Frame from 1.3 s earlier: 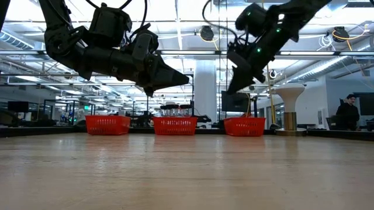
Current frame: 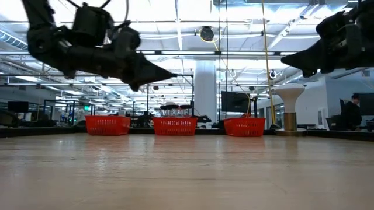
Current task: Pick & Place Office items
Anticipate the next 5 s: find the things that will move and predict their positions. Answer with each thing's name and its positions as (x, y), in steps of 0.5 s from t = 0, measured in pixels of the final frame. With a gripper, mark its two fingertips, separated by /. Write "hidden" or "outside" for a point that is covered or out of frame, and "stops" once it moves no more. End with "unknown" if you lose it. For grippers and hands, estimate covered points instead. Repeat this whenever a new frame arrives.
robot's left gripper: (174, 74)/(174, 74) (128, 65)/(128, 65) (123, 57)/(123, 57) (122, 58)/(122, 58) (114, 63)/(114, 63) (103, 62)/(103, 62) (99, 60)/(99, 60) (100, 57)/(100, 57) (99, 53)/(99, 53) stops
robot's right gripper: (284, 67)/(284, 67) (288, 63)/(288, 63) (288, 62)/(288, 62) (287, 59)/(287, 59) (287, 62)/(287, 62) (291, 57)/(291, 57) (284, 67)/(284, 67) (282, 69)/(282, 69) stops

